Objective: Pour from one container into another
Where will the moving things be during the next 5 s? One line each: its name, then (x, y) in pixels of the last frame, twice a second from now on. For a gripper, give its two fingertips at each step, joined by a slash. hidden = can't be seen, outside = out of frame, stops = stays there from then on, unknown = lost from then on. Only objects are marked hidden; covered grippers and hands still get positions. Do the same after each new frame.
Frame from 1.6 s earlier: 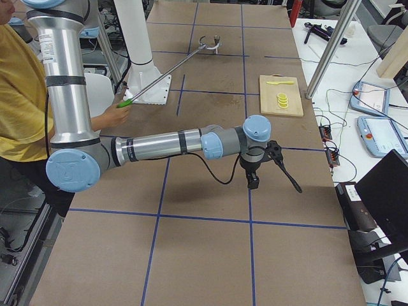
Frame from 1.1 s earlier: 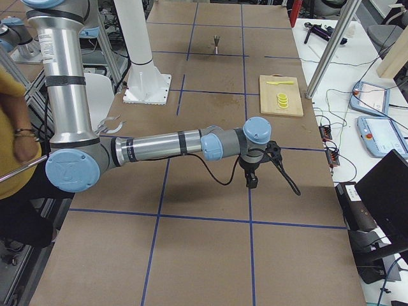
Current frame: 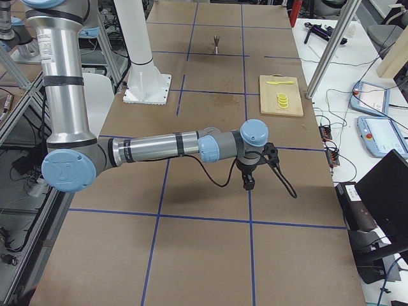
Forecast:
robot's left gripper: outside/(233, 0) (239, 4)/(235, 8) (234, 17)/(232, 22) (225, 26)/(225, 31) (218, 32)/(218, 38) (215, 34)/(215, 40) (214, 39)/(215, 46) (216, 43)/(216, 48) (217, 42)/(218, 48) (218, 45)/(218, 50) (218, 47)/(219, 50)

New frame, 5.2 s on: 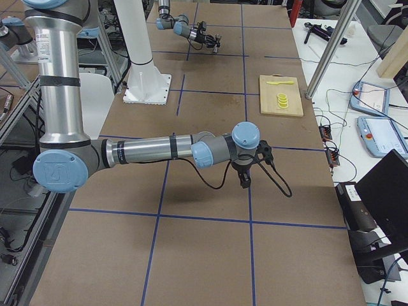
steel jigger: (217, 43) (218, 42) (219, 40) (220, 39) (222, 38) stops
robot's left gripper: (219, 47)/(219, 49) (219, 45)/(219, 47) (220, 44)/(220, 46) (225, 41)/(225, 42) stops
robot's right gripper: (236, 164)/(243, 184) (241, 153)/(249, 171) (237, 127)/(245, 143) (226, 122)/(231, 137) (216, 122)/(218, 136) (206, 124)/(206, 137) (204, 135)/(204, 148) (205, 136)/(205, 149) (206, 139)/(206, 152) (213, 141)/(213, 154) (217, 142)/(216, 154)

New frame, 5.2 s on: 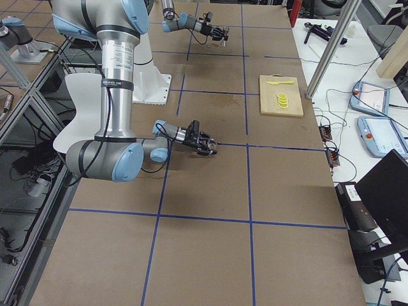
steel jigger: (225, 37) (228, 43) (231, 49) (233, 55) (230, 64) (227, 73) (226, 75) stops
small clear glass cup: (212, 146) (221, 127) (229, 108) (237, 89) (237, 75) (237, 60) (238, 57) (236, 57) (234, 58) stops
robot's left gripper: (227, 40)/(227, 42) (228, 40)/(227, 42) (231, 46)/(230, 48) (236, 60)/(235, 62) (237, 73)/(235, 75) (230, 78)/(229, 80) stops
robot's right gripper: (217, 144)/(217, 153) (222, 138)/(223, 145) (235, 116)/(237, 122) (240, 90)/(243, 94) (239, 70)/(242, 73) (239, 64)/(243, 65) (239, 63)/(243, 63) (237, 64)/(241, 64) (235, 65)/(239, 63) stops

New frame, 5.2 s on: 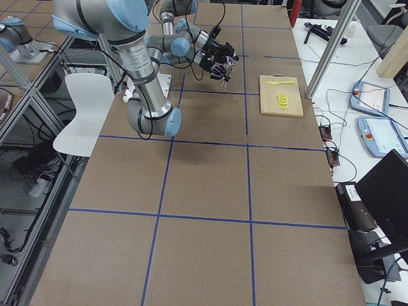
steel jigger: (226, 76) (226, 76) (226, 76) (226, 75) (227, 71) (228, 66) (228, 60) (227, 48) (225, 40) (224, 37) (222, 37)
small clear glass cup: (232, 59) (232, 59) (232, 59) (232, 59) (232, 61) (233, 62) (233, 68) (233, 89) (233, 103) (233, 113) (233, 118)
robot's left gripper: (229, 81)/(228, 82) (229, 81)/(228, 82) (229, 81)/(228, 82) (229, 81)/(228, 82) (229, 80)/(228, 82) (230, 77)/(229, 79) (231, 65)/(230, 66) (229, 51)/(228, 52) (228, 37)/(227, 38) (226, 38)/(226, 39) (223, 42)/(223, 43)
robot's right gripper: (234, 65)/(239, 61) (234, 65)/(239, 60) (234, 65)/(239, 60) (234, 65)/(239, 59) (236, 63)/(241, 57) (237, 64)/(241, 63) (235, 71)/(237, 74) (235, 91)/(237, 97) (237, 115)/(239, 122) (237, 119)/(239, 126) (237, 119)/(239, 126)

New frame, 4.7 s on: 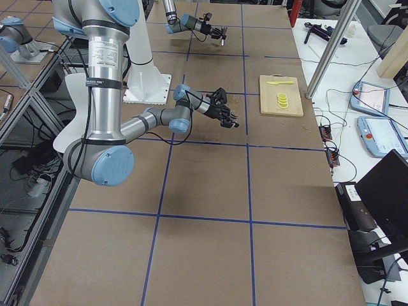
small clear glass cup: (233, 118) (233, 117) (233, 117) (233, 116) (233, 116) (233, 115) (233, 116) (231, 120) (229, 124) (225, 131) (219, 138)
robot's left gripper: (225, 40)/(224, 41) (223, 43)/(222, 44) (222, 43)/(222, 44) (222, 44)/(221, 45) (221, 44)/(221, 45) (221, 44)/(220, 46) (219, 43)/(216, 49) (210, 38)/(204, 42) (200, 28)/(194, 32) (212, 18)/(205, 23) (224, 13)/(218, 18)
robot's right gripper: (237, 119)/(239, 126) (237, 119)/(239, 125) (237, 118)/(239, 125) (237, 118)/(239, 124) (237, 117)/(239, 124) (237, 116)/(239, 123) (237, 116)/(239, 122) (237, 115)/(239, 122) (237, 119)/(238, 126) (228, 136)/(229, 144) (219, 137)/(220, 144)

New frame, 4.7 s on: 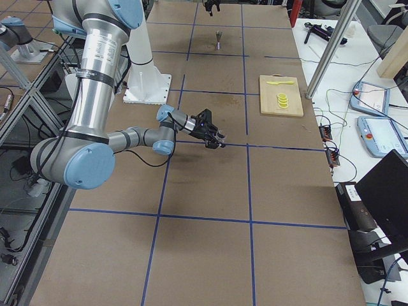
small clear glass cup: (221, 136) (218, 139) (215, 141) (214, 143) (214, 143) (214, 143) (214, 143) (214, 143) hidden hidden hidden
robot's left gripper: (218, 15)/(212, 19) (227, 12)/(221, 16) (229, 11)/(223, 15) (232, 10)/(226, 15) (230, 9)/(224, 14) (228, 7)/(224, 12) (230, 1)/(227, 6) outside outside outside outside
robot's right gripper: (224, 139)/(225, 146) (217, 137)/(218, 144) (219, 138)/(219, 147) (218, 135)/(219, 146) (215, 125)/(218, 138) (222, 128)/(225, 143) (239, 145)/(246, 162) (231, 159)/(234, 179) (222, 165)/(223, 185) stops

